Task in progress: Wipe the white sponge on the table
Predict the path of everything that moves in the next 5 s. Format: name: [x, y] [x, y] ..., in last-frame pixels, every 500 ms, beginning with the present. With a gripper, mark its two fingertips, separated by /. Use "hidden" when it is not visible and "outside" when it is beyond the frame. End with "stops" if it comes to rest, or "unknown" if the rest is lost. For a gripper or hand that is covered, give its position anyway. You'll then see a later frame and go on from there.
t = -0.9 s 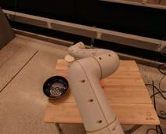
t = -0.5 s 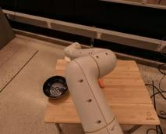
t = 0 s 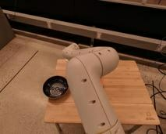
grey-white sponge: hidden hidden [73, 83] [74, 86] [78, 91] [86, 89] [91, 88] hidden hidden hidden hidden
white-lidded jar: [70, 61] hidden hidden hidden [70, 61] [70, 61] [69, 61] [68, 60] [66, 60] stops
robot's right gripper: [76, 77]/[80, 75] [74, 80]/[78, 78] [73, 82]/[77, 80] [73, 86]/[77, 85] [78, 90]/[82, 89] [89, 89]/[93, 89] [91, 82]/[95, 81] [84, 74]/[88, 73] [73, 74]/[77, 73] [66, 76]/[70, 75] [69, 83]/[73, 82]

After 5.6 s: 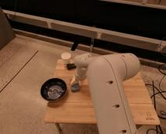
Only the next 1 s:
grey-white sponge: [75, 88] [83, 84] [86, 83]
robot's right gripper: [79, 87]/[84, 86] [86, 81]/[90, 80] [84, 81]/[91, 80]

